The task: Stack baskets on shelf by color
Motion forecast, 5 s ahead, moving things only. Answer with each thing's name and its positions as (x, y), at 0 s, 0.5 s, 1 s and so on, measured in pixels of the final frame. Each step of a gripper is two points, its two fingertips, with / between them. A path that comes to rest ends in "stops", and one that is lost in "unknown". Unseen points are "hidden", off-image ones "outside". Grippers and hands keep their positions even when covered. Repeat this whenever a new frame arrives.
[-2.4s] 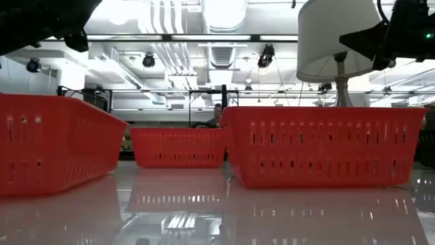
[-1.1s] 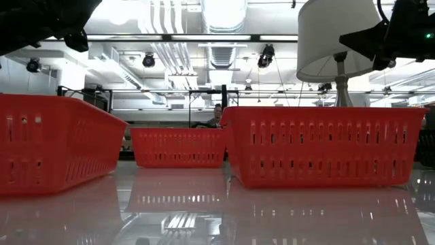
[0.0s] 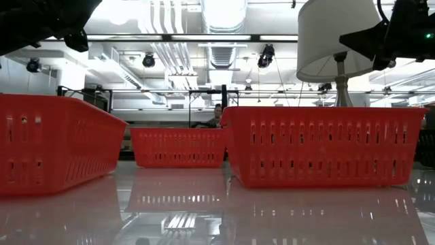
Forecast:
red slotted plastic basket: (179, 148) (179, 148) (179, 148) (179, 148) (179, 148) (179, 148) (179, 148) (178, 148) (177, 148) (176, 148) (172, 139)
robot's left gripper: (107, 9)/(107, 9) (106, 8)/(106, 8) (106, 1)/(106, 1) outside (204, 29)/(204, 29) (211, 62)/(211, 62) (228, 75)/(228, 75) (228, 108)/(240, 103) (215, 128)/(233, 124) (213, 133)/(230, 131) (210, 141)/(215, 141)
robot's right gripper: (342, 40)/(342, 40) (341, 46)/(341, 46) (341, 45)/(341, 45) (342, 35)/(342, 35) (345, 29)/(345, 29) stops

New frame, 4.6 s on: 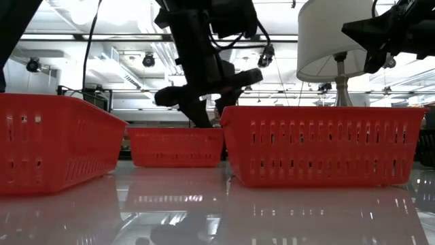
red slotted plastic basket: (175, 148) (171, 137) (158, 127) (133, 120) (119, 125) (117, 127) (117, 128) (117, 129) (116, 129) (114, 129) (111, 129)
robot's left gripper: (211, 136)/(227, 134) (209, 140)/(210, 140) (183, 88)/(183, 88) (138, 102)/(138, 102) (118, 123)/(118, 123) (118, 123)/(116, 124) (126, 112)/(123, 115) (168, 87)/(171, 87) (158, 122)/(158, 122) (138, 123)/(138, 123) (131, 119)/(131, 119)

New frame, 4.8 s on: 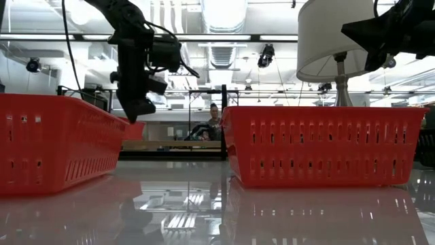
robot's left gripper: (131, 121)/(131, 121) (129, 118)/(129, 118) (150, 91)/(150, 91) (141, 51)/(141, 51) (35, 89)/(30, 88) (0, 122)/outside (0, 128)/outside (1, 123)/outside outside (32, 101)/(32, 101) (162, 16)/(162, 16)

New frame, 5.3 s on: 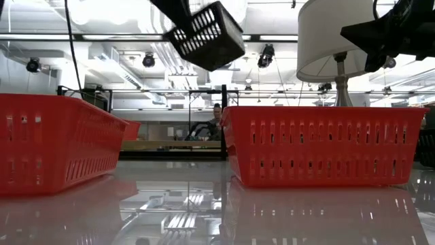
black slotted plastic basket: (206, 37) (181, 84) (158, 117) (149, 128) stops
robot's left gripper: (189, 34)/(189, 34) (176, 77)/(176, 77) (147, 120)/(147, 120) (140, 126)/(140, 126) (141, 125)/(141, 125) (141, 125)/(141, 125) (140, 121)/(138, 122) (133, 98)/(132, 99) (119, 109)/(119, 109) (111, 117)/(111, 117) (111, 120)/(111, 120)

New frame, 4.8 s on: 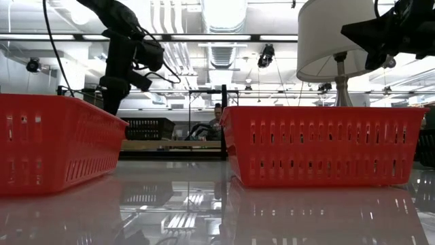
robot's left gripper: (110, 120)/(110, 120) (106, 119)/(106, 119) (119, 110)/(119, 110) (138, 109)/(138, 109) (144, 118)/(144, 118) (143, 118)/(143, 118) (179, 74)/(179, 74) outside outside outside outside
robot's right gripper: (344, 31)/(343, 31) (344, 31)/(343, 31) (344, 31)/(343, 31) (344, 31)/(343, 31) (344, 31)/(343, 31) (344, 31)/(343, 31) (343, 31)/(343, 32) (350, 11)/(350, 12) outside outside (273, 20)/(273, 21)

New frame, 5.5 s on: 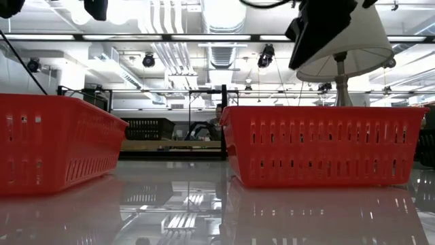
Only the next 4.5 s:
black slotted plastic basket: hidden hidden hidden hidden (226, 86) (183, 81) (187, 102) (195, 118) (196, 127) (195, 129)
robot's right gripper: (289, 69)/(287, 70) (288, 133)/(280, 130) (281, 152)/(278, 149) (274, 120)/(273, 120) (216, 62)/(216, 63) (171, 75)/(171, 75) (185, 92)/(185, 92) (189, 112)/(189, 112) (189, 120)/(189, 120) (188, 120)/(189, 119)

